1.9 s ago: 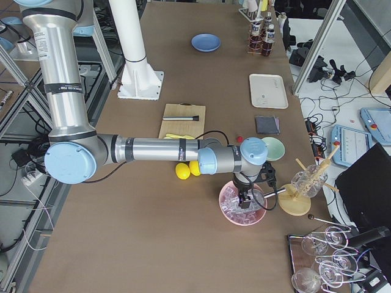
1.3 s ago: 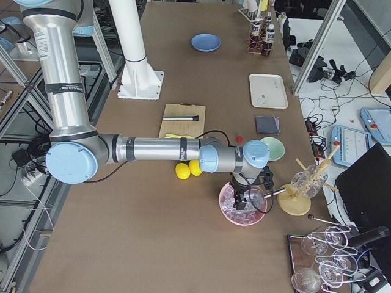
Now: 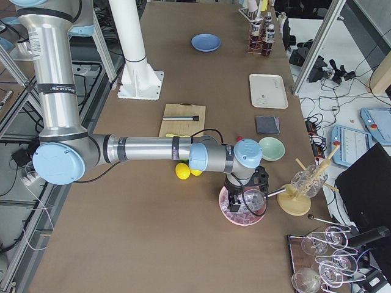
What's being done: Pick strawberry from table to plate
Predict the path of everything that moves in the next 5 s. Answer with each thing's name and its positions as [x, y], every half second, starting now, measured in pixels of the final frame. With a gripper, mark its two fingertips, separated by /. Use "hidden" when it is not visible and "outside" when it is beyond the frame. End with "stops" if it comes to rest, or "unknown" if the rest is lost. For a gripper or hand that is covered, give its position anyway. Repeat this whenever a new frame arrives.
blue plate: [206, 42] [206, 42] [206, 42] [206, 42] [206, 42] [206, 42] [205, 43] [205, 43] [204, 44] [212, 49] [211, 60]
robot's left gripper: outside/[215, 2] outside/[216, 2] outside/[218, 1] [220, 3]/[218, 7] [215, 18]/[213, 22] [212, 29]/[209, 33] [211, 35]/[208, 39] [210, 37]/[208, 40] [207, 39]/[207, 39] [212, 42]/[212, 42] [210, 55]/[210, 55]
robot's right gripper: [227, 186]/[230, 207] [225, 184]/[228, 205] [222, 184]/[224, 205] [222, 178]/[226, 198] [220, 171]/[224, 191] [218, 169]/[221, 189] [216, 167]/[220, 187] [216, 165]/[220, 186] [215, 166]/[219, 186] [216, 161]/[220, 181] [221, 140]/[223, 158]

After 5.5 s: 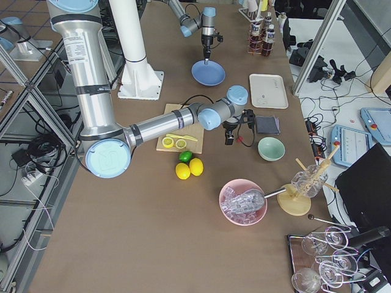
blue plate: [208, 73] [205, 79] [201, 84] [201, 85] stops
red strawberry: [239, 139] [239, 139] [239, 139] [239, 139] [236, 131] [229, 114] [222, 98] hidden hidden hidden hidden
robot's left gripper: [205, 66]/[205, 66] [200, 74]/[201, 74] [198, 76]/[198, 77] [198, 77]/[198, 77] [198, 76]/[199, 77] [206, 64]/[208, 66] [216, 48]/[217, 50] [219, 42]/[220, 44] [218, 41]/[219, 44] [218, 40]/[219, 43] [220, 28]/[220, 31]
robot's right gripper: [225, 128]/[227, 143] [233, 126]/[236, 139] [237, 129]/[239, 141] [239, 133]/[241, 143] [240, 135]/[241, 139] [240, 119]/[241, 123] [220, 94]/[220, 99] [202, 86]/[201, 89] [198, 86]/[198, 90] [201, 81]/[200, 90] [219, 95]/[221, 107]

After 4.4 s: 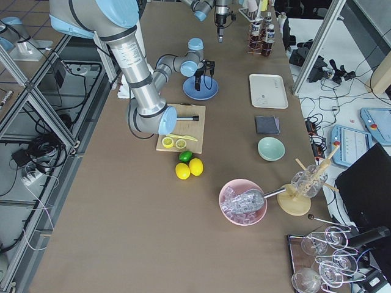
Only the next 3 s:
robot's left gripper: [218, 41]/[219, 43] [220, 30]/[221, 33] [219, 13]/[218, 16] [220, 4]/[218, 8] outside/[219, 2] stops
robot's right gripper: [200, 81]/[199, 90] [216, 92]/[217, 103] [233, 129]/[237, 144] [227, 172]/[233, 191] [222, 185]/[228, 204] [222, 186]/[228, 206] [229, 181]/[235, 202]

